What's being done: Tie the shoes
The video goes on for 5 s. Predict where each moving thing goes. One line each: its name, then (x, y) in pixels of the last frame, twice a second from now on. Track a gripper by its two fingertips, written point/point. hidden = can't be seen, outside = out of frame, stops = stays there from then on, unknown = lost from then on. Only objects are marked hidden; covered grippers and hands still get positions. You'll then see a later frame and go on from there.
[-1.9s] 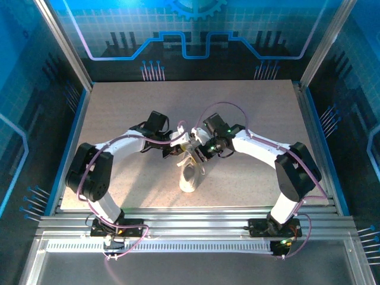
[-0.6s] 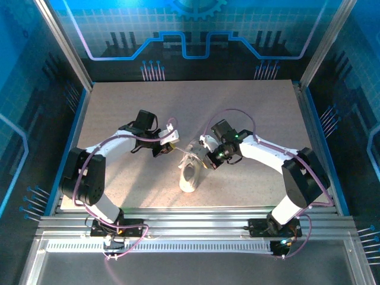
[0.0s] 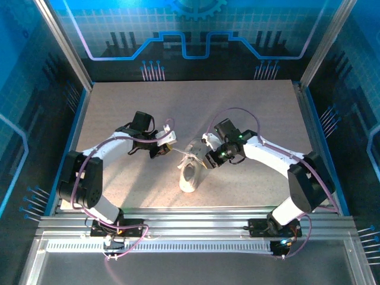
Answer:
robot's left gripper: (170, 149)/(170, 149) (170, 149)/(171, 149) (169, 143)/(172, 149) (180, 146)/(184, 151) (180, 149)/(183, 153) (185, 145)/(189, 148) (180, 155)/(184, 159) (183, 147)/(187, 152) (188, 150)/(191, 153) (190, 152)/(192, 154) (190, 153)/(192, 155)
robot's right gripper: (205, 164)/(210, 161) (205, 156)/(211, 152) (200, 142)/(204, 140) (191, 149)/(193, 147) (192, 149)/(195, 147) (194, 144)/(198, 144) (195, 149)/(199, 149) (194, 150)/(199, 151) (193, 150)/(197, 151) (194, 149)/(194, 149) (203, 141)/(203, 141)

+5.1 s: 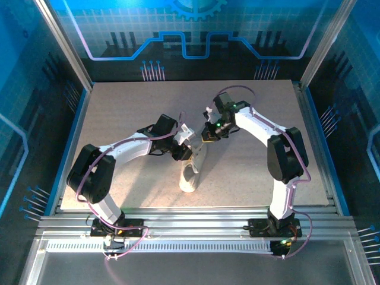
robot's left gripper: (190, 153)/(192, 155) (182, 139)/(187, 146) (181, 149)/(184, 157) (187, 152)/(188, 160) (183, 160)/(183, 161) (183, 160)/(183, 160) (180, 161)/(180, 161) (180, 162)/(180, 163) (179, 164)/(179, 164) (175, 164)/(175, 164) (175, 164)/(175, 164)
robot's right gripper: (203, 141)/(203, 141) (205, 139)/(212, 139) (195, 166)/(203, 163) (197, 169)/(203, 167) (209, 165)/(209, 165) (201, 165)/(208, 160) (198, 170)/(203, 164) (204, 164)/(204, 164) (211, 160)/(211, 160) (211, 164)/(211, 164) (214, 166)/(214, 166)

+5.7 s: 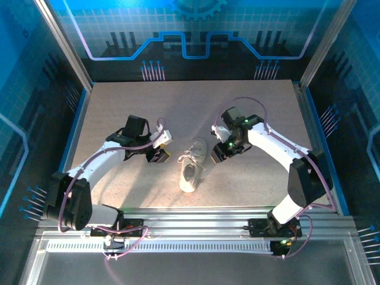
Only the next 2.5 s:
robot's left gripper: (165, 146)/(169, 155) (149, 125)/(162, 136) (121, 140)/(141, 142) (126, 145)/(145, 146) (135, 131)/(153, 135) (128, 132)/(147, 134)
robot's right gripper: (215, 159)/(224, 155) (221, 139)/(235, 134) (241, 146)/(262, 143) (246, 142)/(266, 139) (244, 135)/(264, 132) (244, 134)/(264, 131)

